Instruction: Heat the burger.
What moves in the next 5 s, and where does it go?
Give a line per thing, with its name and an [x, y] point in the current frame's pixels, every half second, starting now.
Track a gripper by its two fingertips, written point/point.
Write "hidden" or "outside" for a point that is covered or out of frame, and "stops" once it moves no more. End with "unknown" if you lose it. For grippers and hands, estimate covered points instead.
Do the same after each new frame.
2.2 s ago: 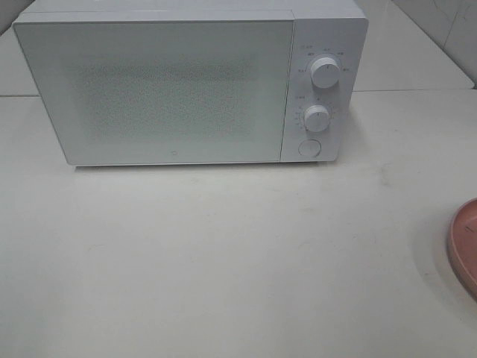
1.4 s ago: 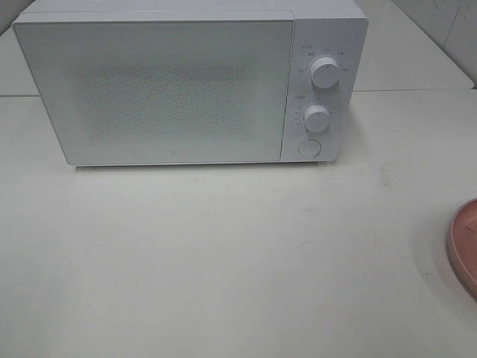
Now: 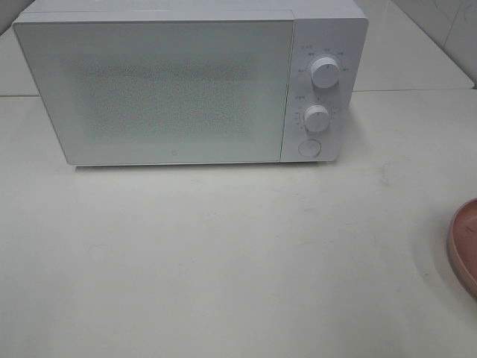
black robot gripper: outside outside [444, 98]/[449, 97] [410, 101]/[414, 99] [411, 110]/[415, 108] [392, 129]/[397, 128] [352, 145]/[356, 144] [326, 139]/[331, 139] [326, 126]/[330, 126] [339, 126]/[342, 130] [341, 144]/[343, 150]

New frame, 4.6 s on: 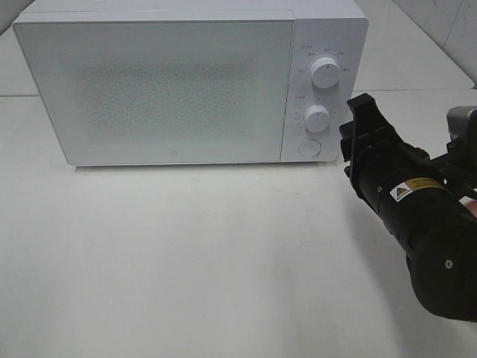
white microwave door: [161, 91] [161, 91] [161, 91] [161, 91] [161, 91] [161, 91] [161, 91] [161, 91] [150, 112] [133, 142] [120, 153]
black robot gripper: [342, 127]/[344, 132] [340, 149]/[342, 154] [334, 166]/[336, 171] [313, 160]/[314, 165] [310, 148]/[311, 152] [308, 147]/[310, 152] [307, 147]/[308, 152] [305, 146]/[306, 151] [304, 145]/[305, 150] [304, 146]/[305, 150] [305, 151]/[306, 155]

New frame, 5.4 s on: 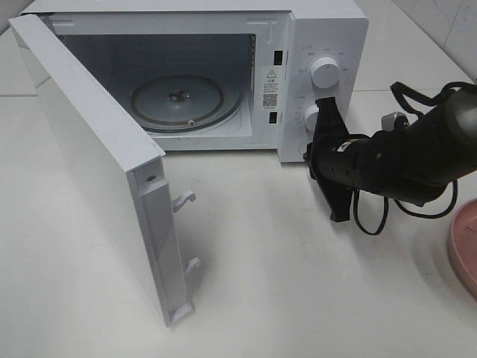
black robot gripper: [306, 154]/[307, 158] [295, 172]/[297, 175] [303, 216]/[308, 213] [340, 245]/[359, 239] [383, 251]/[437, 238] [402, 253]/[473, 236] [412, 264]/[475, 246] [418, 273]/[476, 254] [422, 280]/[476, 259] [433, 283]/[476, 263] [448, 283]/[474, 268]

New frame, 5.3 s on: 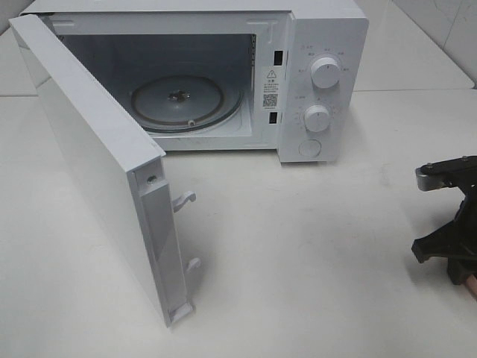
pink plate: [473, 252] [476, 255] hidden hidden hidden [476, 205] [474, 196] [456, 200] [416, 204] [376, 200] [336, 195]
burger: hidden hidden hidden hidden hidden hidden hidden [467, 169] [422, 172] [371, 161] [319, 149]
black robot gripper: [456, 283]/[473, 271] [469, 284]/[476, 274] [473, 275]/[476, 266] [476, 267]/[476, 259] [476, 251]/[476, 244] [476, 234]/[476, 226] [476, 217]/[476, 208] [476, 202]/[476, 191] [455, 204]/[458, 191] [416, 194]/[419, 180] [377, 182]/[379, 169]

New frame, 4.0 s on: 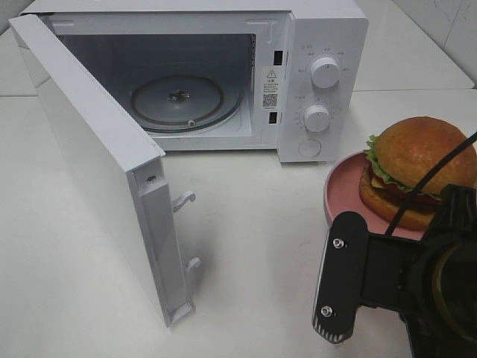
pink plate: [414, 204] [374, 200] [334, 195] [306, 190] [297, 185] [295, 190] [291, 170] [271, 161] [247, 151] [222, 140] [201, 130]
burger: [419, 172] [367, 160] [316, 148] [281, 146] [270, 145] [268, 154] [266, 133] [249, 127] [224, 119] [200, 112] [179, 104]
black robot gripper: [453, 204]/[456, 191] [414, 193]/[416, 179] [375, 181]/[377, 168] [343, 175]/[343, 161] [339, 162]/[339, 149] [344, 159]/[345, 147] [344, 135]/[346, 123] [322, 125]/[323, 113] [291, 112]/[293, 100] [261, 99]/[262, 88] [235, 88]/[236, 77]

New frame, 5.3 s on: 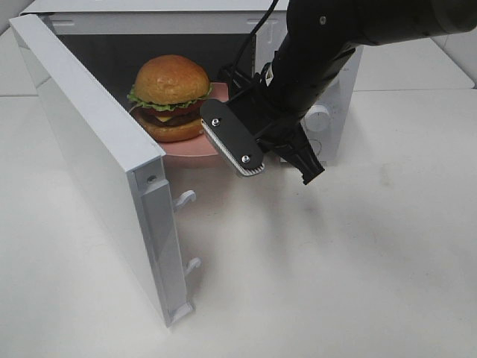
pink plate: [191, 124] [179, 112] [179, 105] [171, 97] [174, 97] [177, 96] stops
burger: [171, 98] [162, 84] [165, 78] [159, 70] [162, 70] [165, 70] [168, 69] stops
black robot gripper: [224, 83]/[225, 72] [212, 72]/[212, 63] [207, 68]/[208, 59] [195, 63]/[196, 54] [198, 64]/[198, 55] [200, 66]/[201, 56] [203, 67]/[203, 57] [213, 86]/[215, 51] [228, 109]/[232, 43] [253, 142]/[267, 29] [283, 154]/[317, 23]

